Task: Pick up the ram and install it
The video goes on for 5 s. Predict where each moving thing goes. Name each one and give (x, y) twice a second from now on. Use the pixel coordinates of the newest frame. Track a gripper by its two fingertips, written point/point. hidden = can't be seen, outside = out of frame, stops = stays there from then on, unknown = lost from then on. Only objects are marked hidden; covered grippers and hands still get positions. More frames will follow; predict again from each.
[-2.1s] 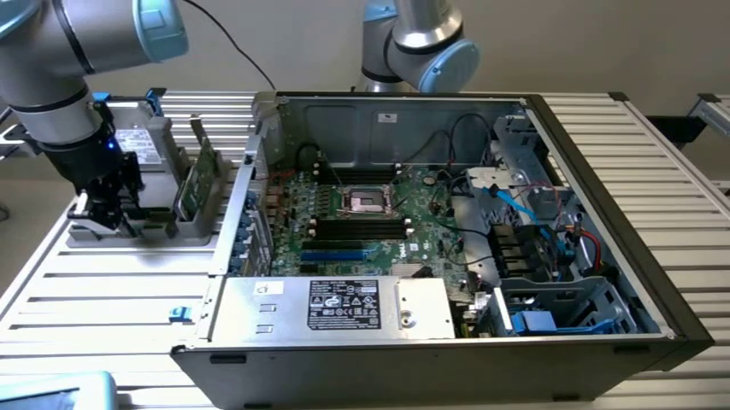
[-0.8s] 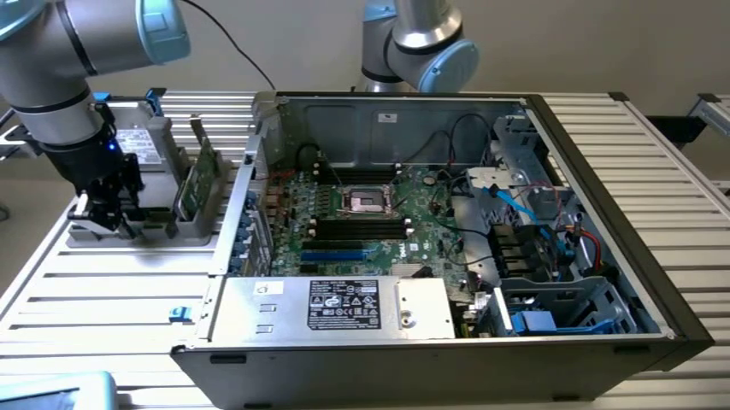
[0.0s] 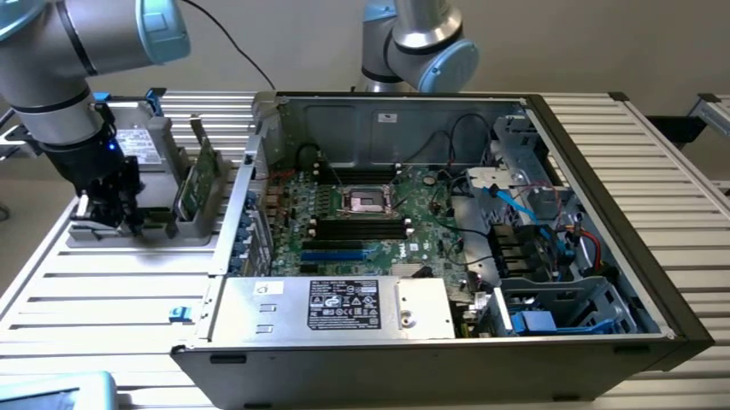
green RAM stick: (122, 229) (122, 229) (119, 226) (115, 221) (107, 210) (98, 200) (91, 189) (91, 177) (90, 166) (90, 154) (103, 147)
gripper: (135, 224)/(129, 235) (133, 228)/(131, 230) (131, 227)/(131, 229) (127, 220)/(126, 221) (120, 209)/(119, 211) (113, 199)/(112, 201) (106, 188)/(105, 190) (99, 176)/(98, 177) (100, 163)/(99, 165) (106, 153)/(105, 155) (115, 144)/(113, 145)

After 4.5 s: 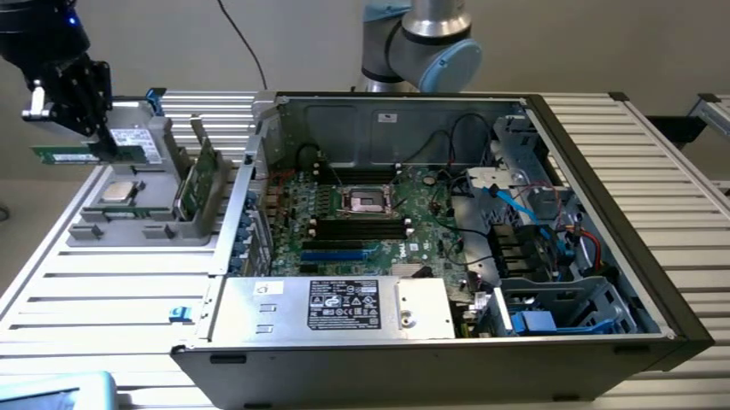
green RAM stick: (90, 154) (103, 147) (117, 141) (130, 134) (143, 128) (160, 125) (178, 125) (196, 121) (214, 120) (232, 118) (253, 117)
gripper: (106, 153)/(105, 155) (115, 144)/(113, 145) (126, 134)/(125, 136) (139, 125)/(138, 126) (158, 123)/(157, 124) (177, 123)/(176, 124) (196, 122)/(195, 123) (213, 120)/(212, 121) (231, 117)/(231, 119) (251, 116)/(250, 118) (270, 115)/(270, 117)

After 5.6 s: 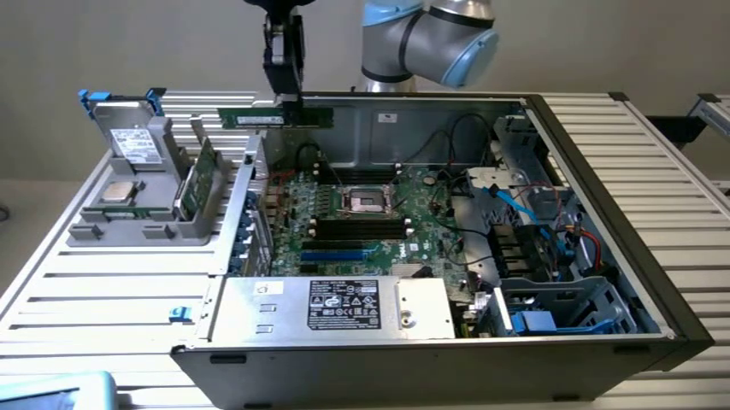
green RAM stick: (276, 117) (295, 117) (312, 117) (326, 117) (339, 117) (344, 116) stops
gripper: (293, 115)/(293, 116) (312, 114)/(312, 116) (332, 114)/(332, 116) (349, 114)/(349, 116) (357, 115)/(357, 116) (362, 114)/(362, 116) stops

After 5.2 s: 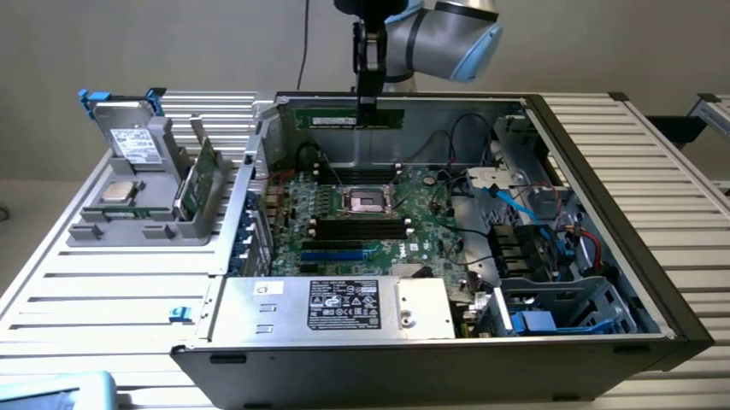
green RAM stick: (349, 118) (349, 124) (349, 130) (350, 136) (350, 141) (350, 146) (350, 152) (352, 160) (354, 167) (357, 175) (360, 182)
gripper: (367, 115)/(367, 117) (366, 122)/(366, 123) (366, 128)/(366, 129) (366, 134)/(367, 135) (367, 138)/(367, 140) (367, 143)/(367, 145) (367, 150)/(367, 151) (368, 157)/(368, 158) (371, 164)/(371, 166) (372, 173)/(372, 174) (374, 180)/(374, 181)

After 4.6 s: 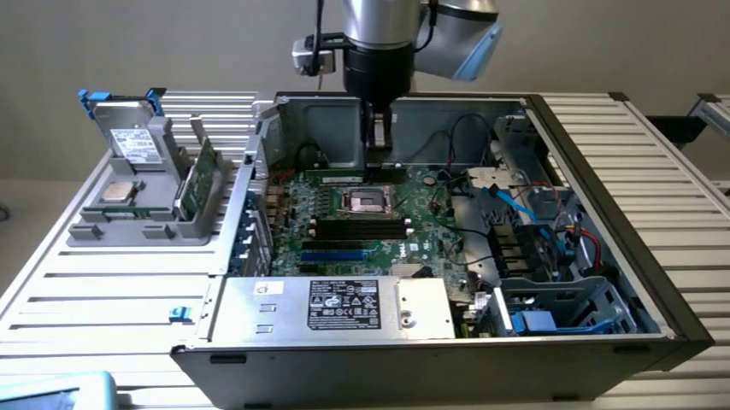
green RAM stick: (357, 177) (361, 183) (364, 187) (364, 189) (364, 189) (364, 189) (364, 191) (364, 196) (364, 199) stops
gripper: (372, 174)/(372, 176) (376, 181)/(376, 182) (380, 185)/(380, 187) (381, 187)/(381, 189) (381, 187)/(381, 189) (380, 187)/(381, 189) (380, 189)/(380, 190) (380, 193)/(380, 195) (379, 198)/(379, 199) stops

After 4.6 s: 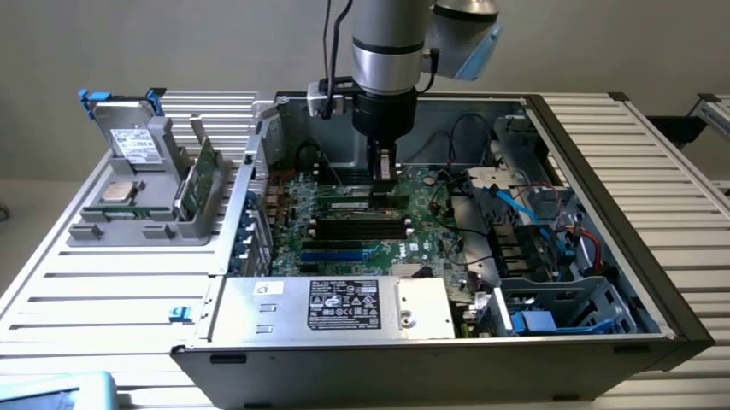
green RAM stick: (363, 203) (363, 206) (363, 208) (363, 211) (362, 213) (362, 214) (362, 215) stops
gripper: (378, 201)/(378, 202) (378, 203)/(378, 204) (378, 206)/(378, 207) (378, 210)/(378, 211) (377, 211)/(378, 213) (377, 212)/(377, 214) (376, 213)/(376, 215) stops

